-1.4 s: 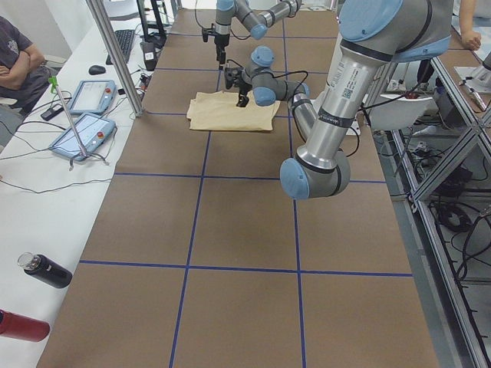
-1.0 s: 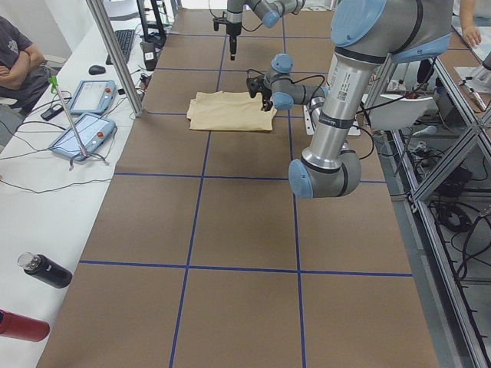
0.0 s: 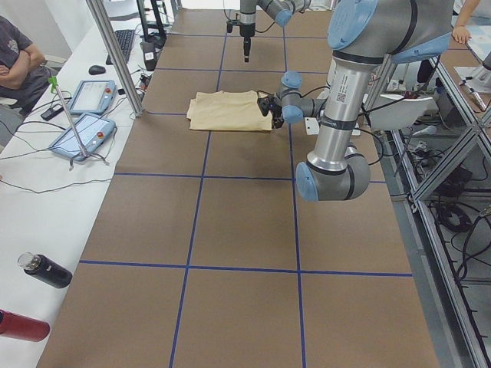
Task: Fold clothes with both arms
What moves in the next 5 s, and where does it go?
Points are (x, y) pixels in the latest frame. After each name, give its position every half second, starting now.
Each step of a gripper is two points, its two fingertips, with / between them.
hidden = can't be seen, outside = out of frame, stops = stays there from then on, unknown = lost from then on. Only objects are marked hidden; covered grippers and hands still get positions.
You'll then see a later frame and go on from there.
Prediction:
robot's left gripper: (272, 129)/(265, 115) (270, 133)/(264, 119) (271, 133)/(265, 121) (269, 130)/(266, 123) (268, 126)/(267, 125) (268, 122)/(268, 122) stops
robot's right gripper: (247, 63)/(248, 56) (248, 63)/(248, 56) (248, 63)/(248, 56) (248, 63)/(248, 56) (248, 63)/(248, 56) (251, 67)/(253, 60) (260, 83)/(267, 76) (261, 93)/(270, 86) (262, 99)/(272, 91) (264, 103)/(274, 95) (266, 103)/(275, 95)

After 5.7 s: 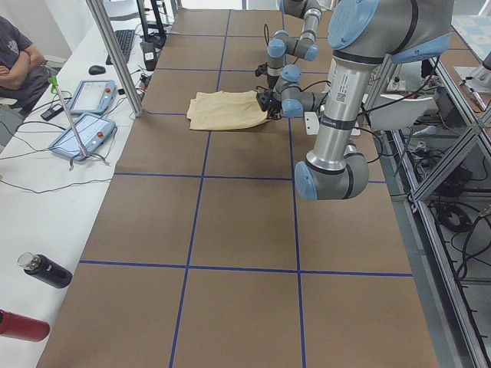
pale yellow shirt: (231, 110) (231, 110) (231, 110) (232, 110) (237, 110) (244, 110) (249, 110) (242, 111) (236, 112) (234, 113) (232, 113)
robot's left gripper: (268, 119)/(268, 118) (268, 119)/(268, 118) (268, 119)/(268, 119) (268, 119)/(268, 119) (269, 118)/(269, 118) (286, 115)/(286, 115) (292, 110)/(292, 109) (267, 105)/(267, 104) (243, 109)/(243, 109) (228, 112)/(228, 111) (223, 112)/(223, 111)
robot's right gripper: (269, 104)/(278, 96) (270, 104)/(277, 97) (272, 100)/(273, 99) (272, 98)/(273, 98) (275, 96)/(275, 95) (284, 95)/(285, 94) (283, 91)/(283, 91) (265, 84)/(265, 84) (242, 80)/(242, 79) (228, 88)/(228, 88) (223, 90)/(224, 89)

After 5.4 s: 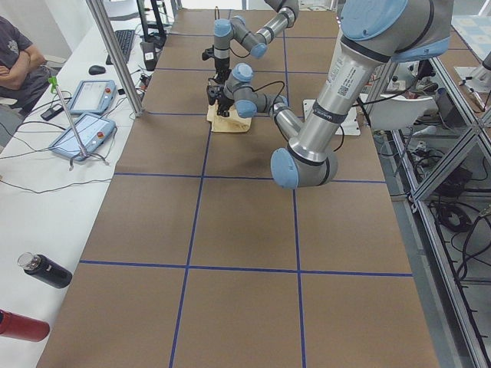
robot's left gripper: (218, 114)/(218, 114) (216, 115)/(216, 115) (216, 117)/(215, 111) (216, 120)/(213, 103) (213, 124)/(212, 107) (213, 129)/(211, 113) (211, 130)/(209, 114) stops
robot's right gripper: (222, 90)/(223, 89) (221, 91)/(222, 90) (217, 91)/(221, 88) (214, 91)/(223, 86) (231, 102)/(236, 94) (235, 111)/(238, 101) (228, 115)/(231, 104) (214, 114)/(216, 103) (197, 108)/(199, 97) (211, 110)/(213, 99) (220, 113)/(223, 101)

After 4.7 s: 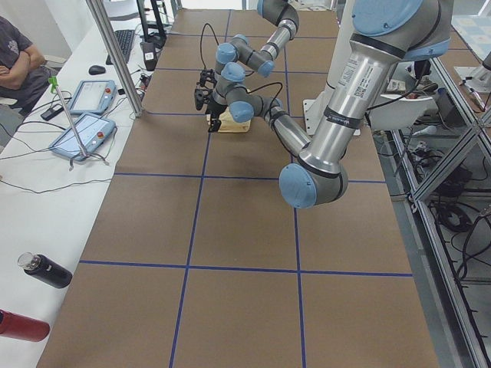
robot's right gripper: (217, 112)/(220, 100) (222, 114)/(224, 102) (224, 117)/(226, 105) (216, 117)/(218, 106) (205, 116)/(207, 105) (198, 114)/(199, 103) (207, 108)/(208, 96) (213, 107)/(215, 95) (210, 110)/(211, 99) (203, 107)/(204, 96) (193, 87)/(196, 77)

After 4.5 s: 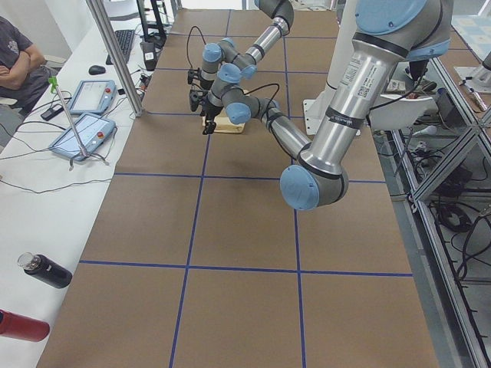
robot's left gripper: (204, 134)/(202, 117) (205, 130)/(203, 113) (200, 138)/(204, 121) (183, 161)/(190, 143) (165, 190)/(182, 174) (168, 226)/(186, 208) (178, 245)/(193, 224) (206, 247)/(215, 223) (218, 264)/(226, 238) (216, 272)/(226, 246) (215, 271)/(225, 245)
robot's right gripper: (204, 108)/(205, 97) (193, 89)/(196, 79) (201, 56)/(202, 47) (212, 27)/(210, 19) (224, 12)/(221, 5) (235, 8)/(231, 2) (239, 10)/(236, 2) (238, 11)/(237, 5) stops

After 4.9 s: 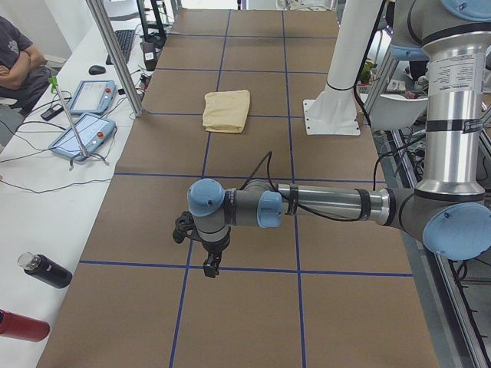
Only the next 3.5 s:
robot's left gripper: (216, 272)/(225, 245) (215, 271)/(224, 244) (216, 271)/(224, 245) (217, 271)/(222, 243) (216, 267)/(220, 239) stops

